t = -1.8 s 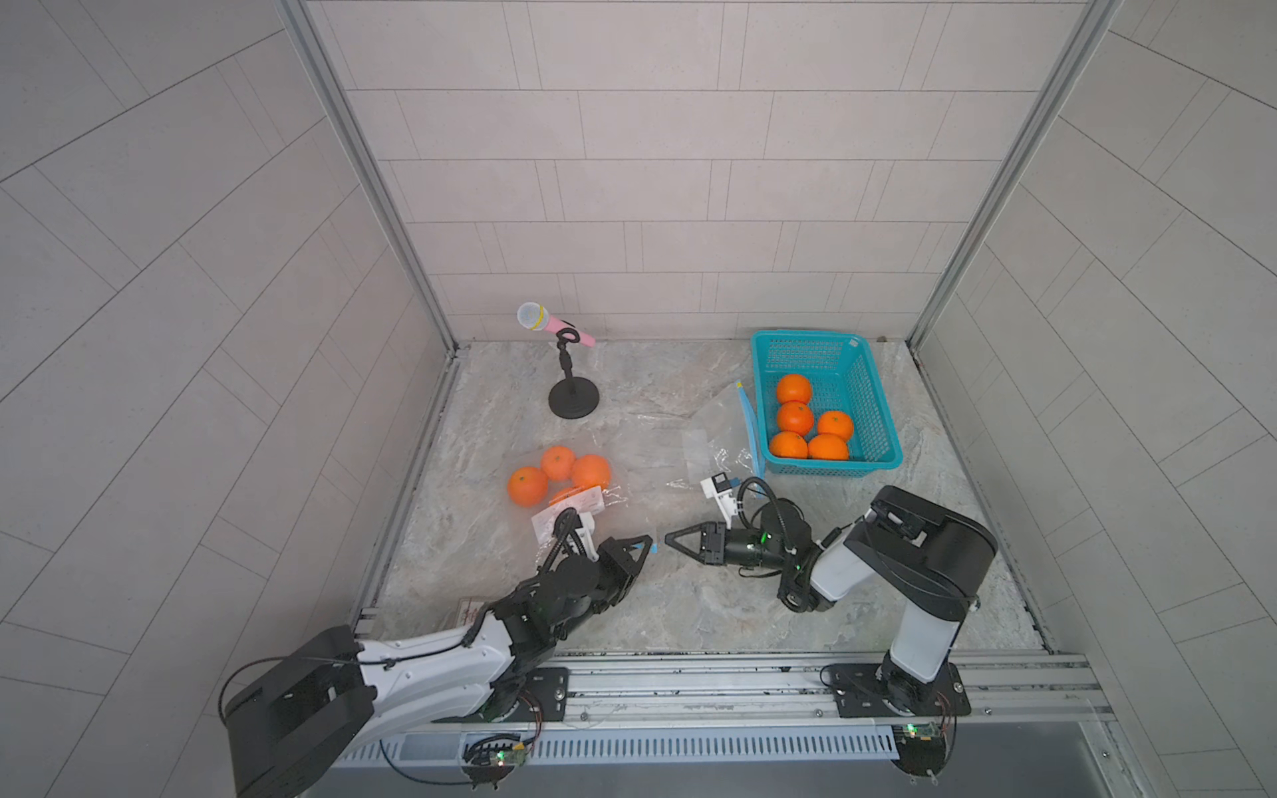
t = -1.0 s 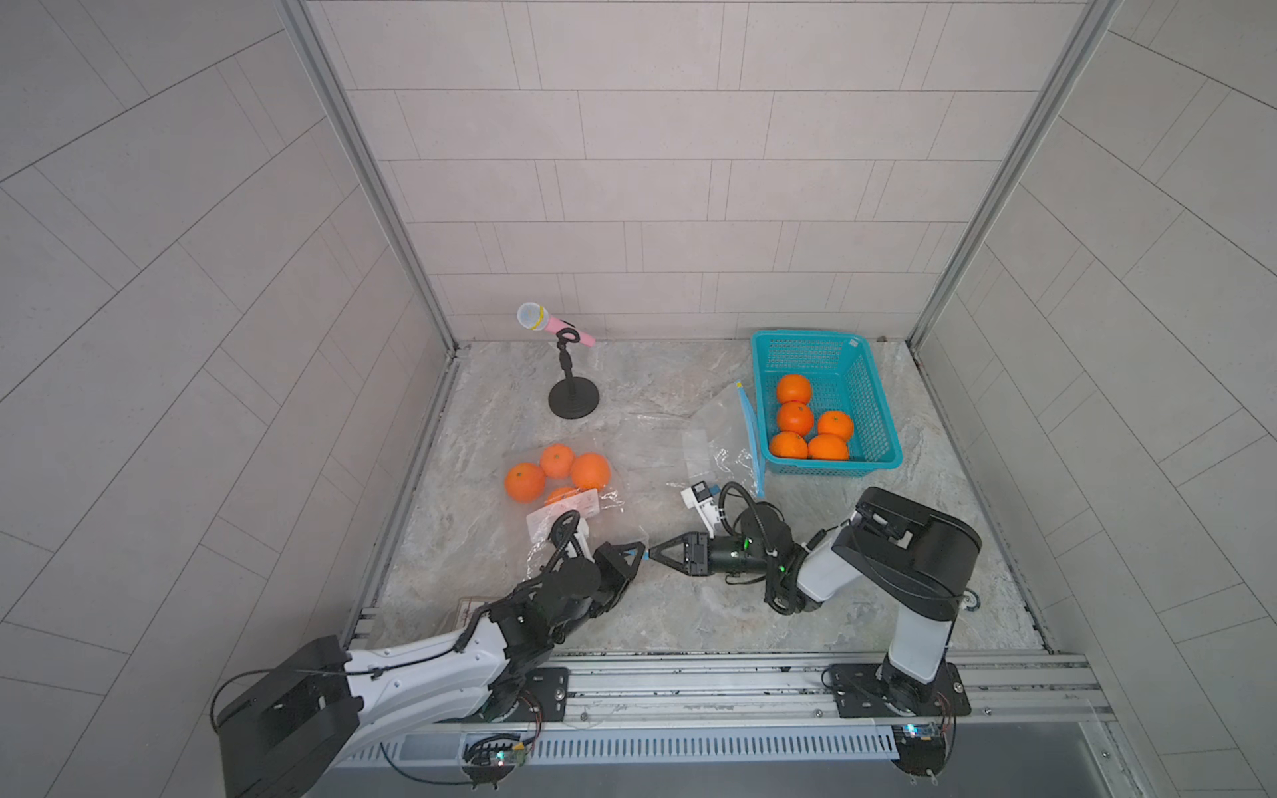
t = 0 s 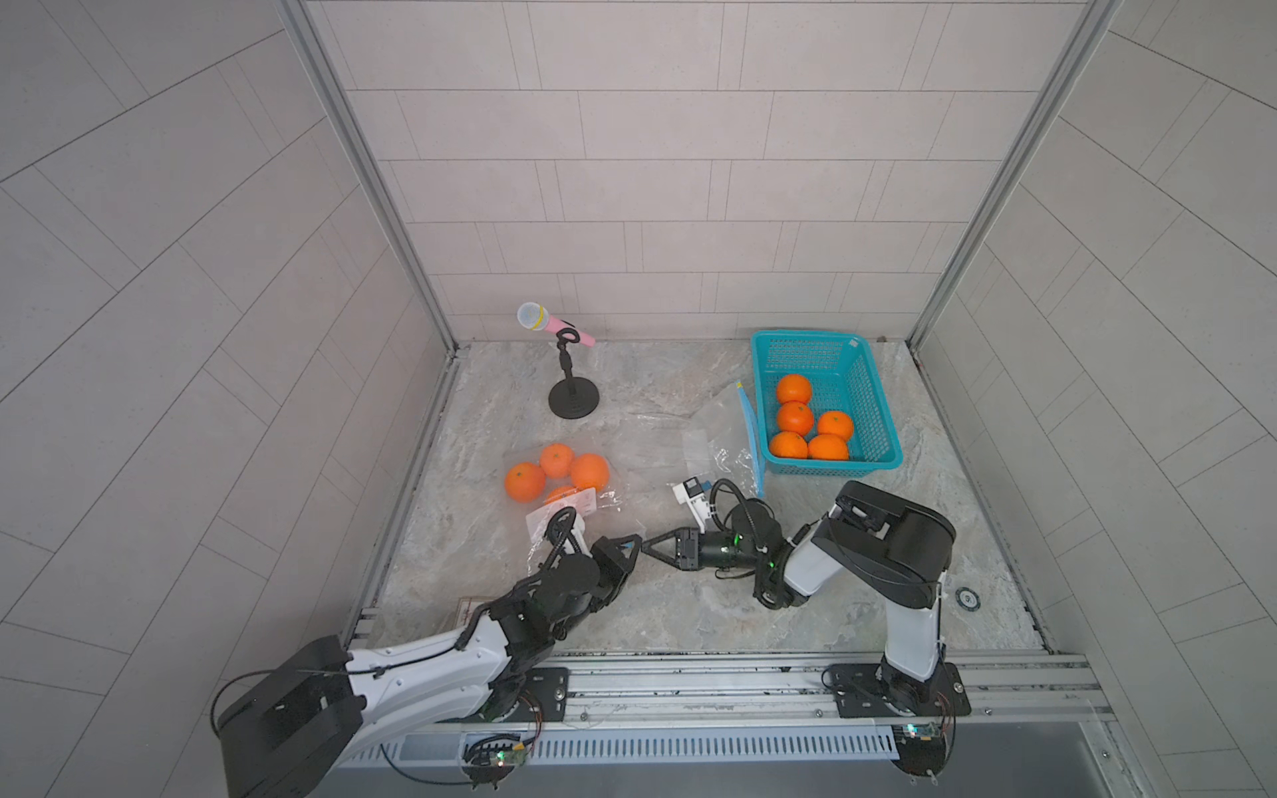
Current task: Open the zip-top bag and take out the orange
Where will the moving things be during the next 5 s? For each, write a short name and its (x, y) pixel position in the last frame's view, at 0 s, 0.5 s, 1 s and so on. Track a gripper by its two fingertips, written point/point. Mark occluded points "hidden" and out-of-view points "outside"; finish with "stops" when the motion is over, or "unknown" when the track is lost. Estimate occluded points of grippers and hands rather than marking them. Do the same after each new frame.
orange: (557, 461) (556, 460) (555, 459) (558, 461) (562, 461) (566, 463) (569, 466) (572, 468) stops
orange: (591, 473) (589, 469) (589, 467) (590, 470) (594, 472) (597, 476) (599, 479) (603, 483) (606, 487) stops
right gripper: (641, 545)/(641, 549) (648, 545)/(648, 549) (655, 545)/(655, 549) (656, 545)/(656, 550) (677, 529)/(677, 535) (669, 530)/(669, 536) (651, 538)/(651, 542) (652, 543)/(652, 547) (666, 547)/(666, 551) (679, 551)/(679, 555) (670, 562)/(670, 566)

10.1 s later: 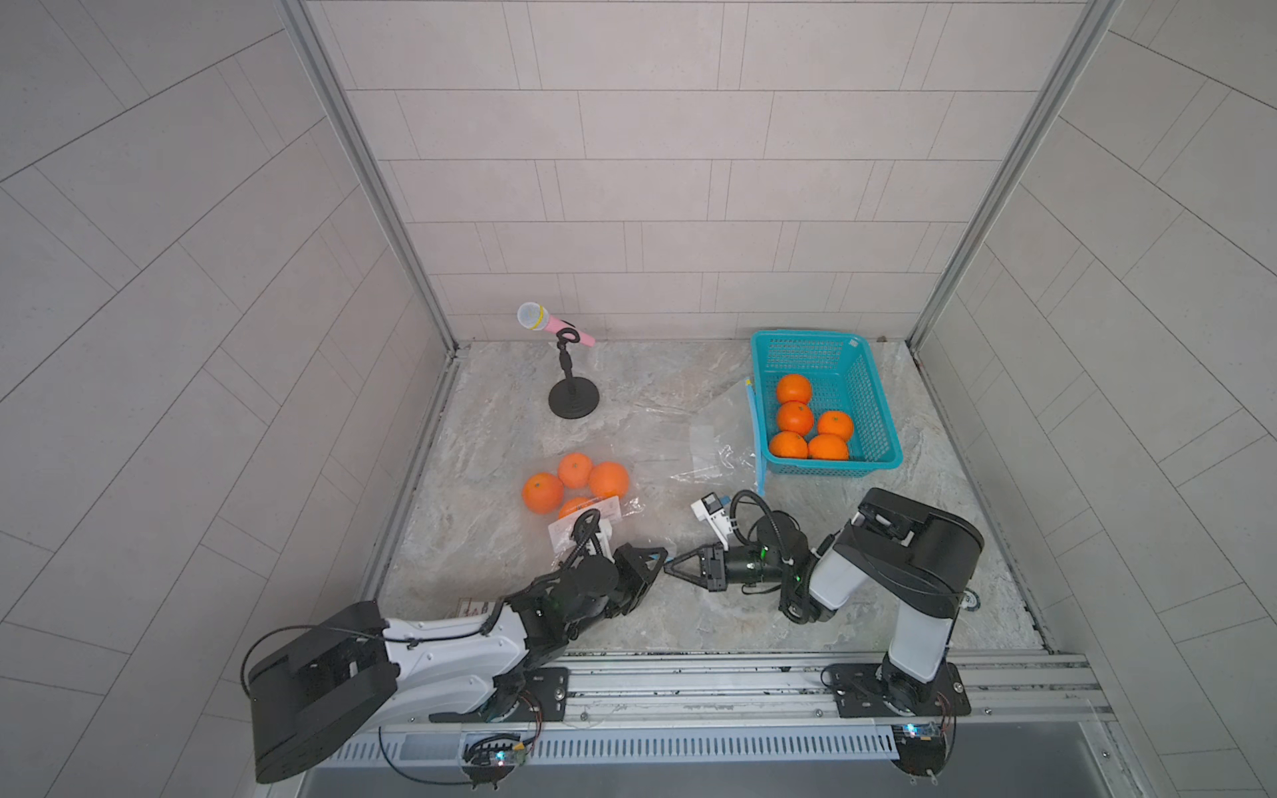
clear zip-top bag with blue seal: (585, 527) (589, 527) (591, 527) (597, 525) (569, 527) (576, 525) (583, 523) (591, 521) (605, 516) (614, 512) (618, 511)
left gripper: (664, 549)/(666, 553) (670, 551)/(672, 555) (668, 551)/(670, 555) (663, 547)/(664, 551) (617, 571)/(619, 579) (625, 565)/(627, 571) (633, 559)/(635, 564) (641, 553)/(642, 557) (635, 554)/(636, 560) (619, 556)/(619, 562) (603, 558)/(603, 564)
right gripper: (664, 565)/(664, 571) (670, 567)/(670, 571) (674, 567)/(674, 573) (688, 555)/(688, 561) (692, 543)/(692, 549) (676, 549)/(676, 555) (660, 556)/(660, 562) (645, 563)/(645, 569) (670, 558)/(670, 564) (691, 551)/(691, 557) (699, 547)/(699, 553)

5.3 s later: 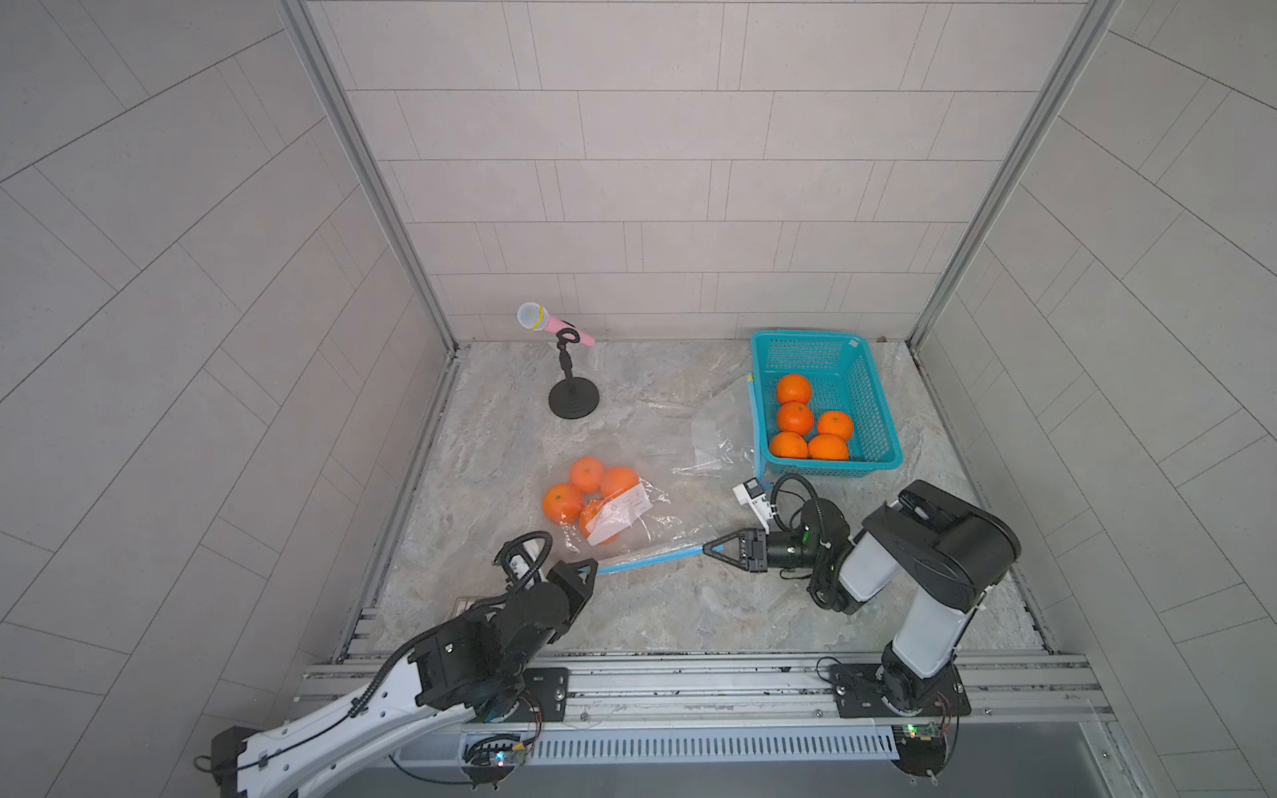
left gripper: (597, 561)/(597, 567) (583, 562)/(583, 568) (571, 555)/(578, 559) (563, 541)/(581, 536) (652, 569)/(657, 587) (690, 577)/(686, 593) (694, 571)/(690, 587) (686, 575)/(683, 588) (680, 579)/(678, 589) (690, 575)/(688, 587) (702, 576)/(701, 590)

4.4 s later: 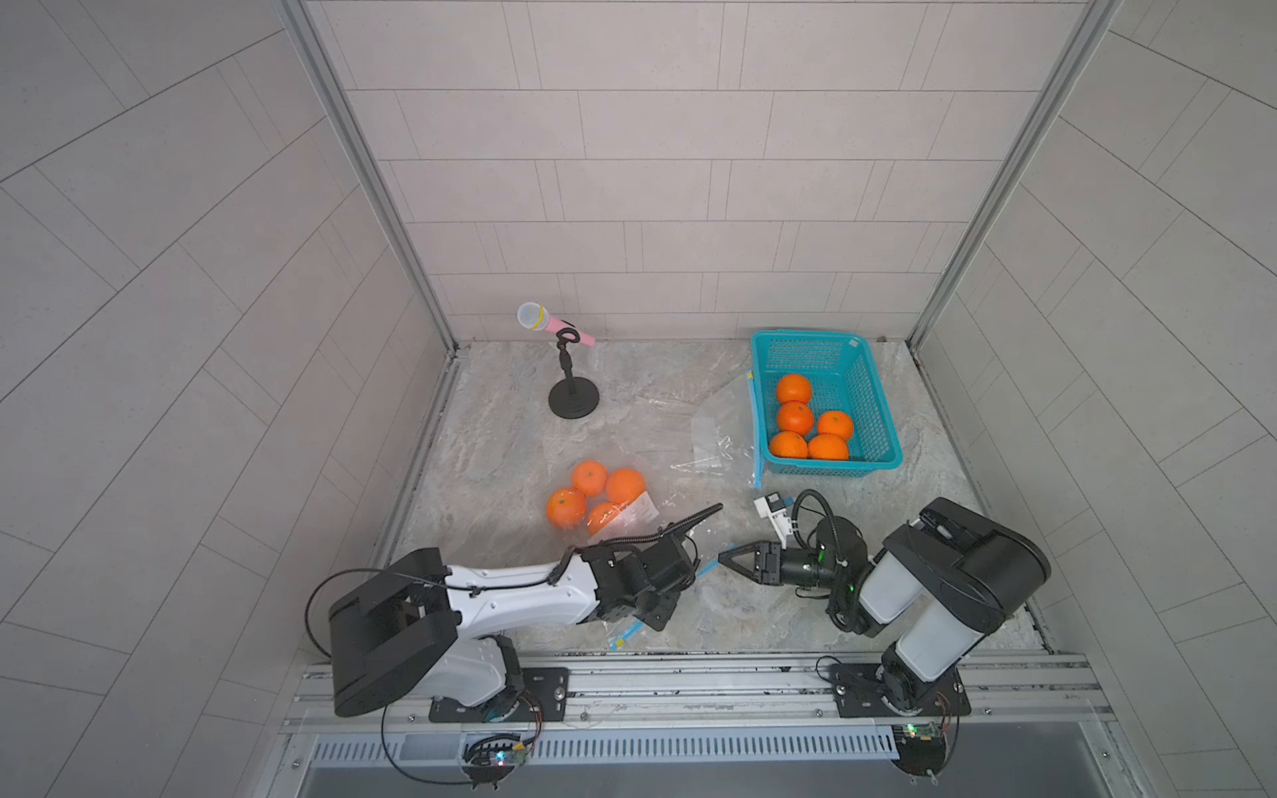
left gripper: (686, 575)/(684, 587) (698, 576)/(698, 589) (711, 578)/(711, 592) (710, 571)/(710, 582) (701, 564)/(701, 574) (686, 561)/(686, 571) (670, 565)/(670, 573) (667, 565)/(667, 573) (665, 565)/(665, 573) (653, 550)/(653, 558) (660, 548)/(660, 556)
right gripper: (718, 553)/(718, 559) (720, 556)/(720, 562) (719, 559)/(719, 565) (705, 565)/(705, 573) (695, 562)/(695, 571) (687, 555)/(687, 565) (674, 565)/(674, 572) (672, 566)/(672, 572) (671, 566)/(671, 571) (691, 563)/(691, 567) (706, 563)/(706, 567)

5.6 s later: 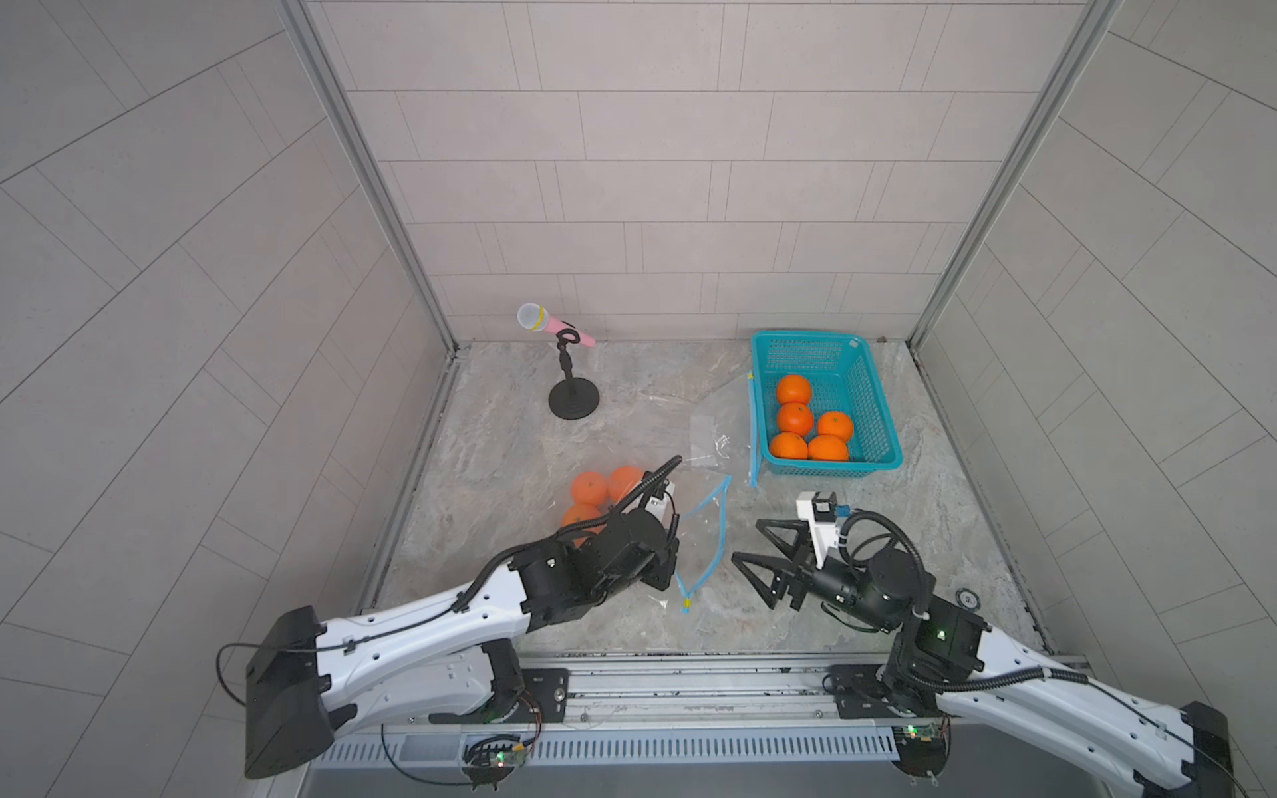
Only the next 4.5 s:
left gripper: (674, 543)/(674, 551) (678, 541)/(678, 549) (682, 533)/(682, 541) (658, 513)/(662, 518) (636, 515)/(639, 523) (633, 515)/(635, 525) (642, 510)/(644, 520) (651, 507)/(652, 517) (645, 519)/(646, 529) (641, 525)/(642, 535)
right gripper: (756, 523)/(732, 557) (710, 539)/(697, 558) (672, 530)/(665, 552) (661, 528)/(652, 552) (650, 530)/(638, 554) (657, 531)/(646, 555) (674, 534)/(666, 557) (672, 547)/(663, 573) (638, 547)/(626, 573) (636, 543)/(625, 569)

